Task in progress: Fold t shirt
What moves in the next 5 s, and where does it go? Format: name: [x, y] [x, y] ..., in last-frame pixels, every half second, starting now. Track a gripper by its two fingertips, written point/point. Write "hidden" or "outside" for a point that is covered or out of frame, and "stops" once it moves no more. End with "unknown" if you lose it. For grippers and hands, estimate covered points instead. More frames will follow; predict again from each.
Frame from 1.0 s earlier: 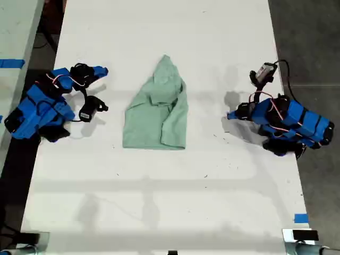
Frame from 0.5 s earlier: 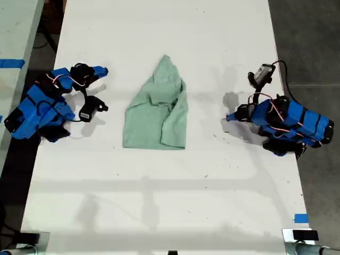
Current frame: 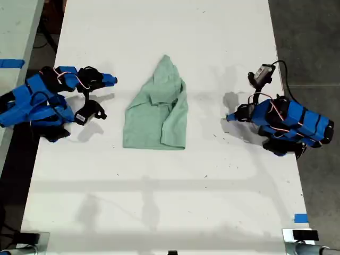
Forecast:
robot's left gripper: [116, 78]/[117, 77] [125, 124]/[134, 119] [126, 127]/[135, 124] [129, 127]/[129, 127] [149, 119]/[149, 119] [161, 124]/[171, 125] [158, 94]/[158, 94] [135, 69]/[135, 69] [115, 75]/[115, 75] [112, 71]/[112, 71] [112, 71]/[112, 71]

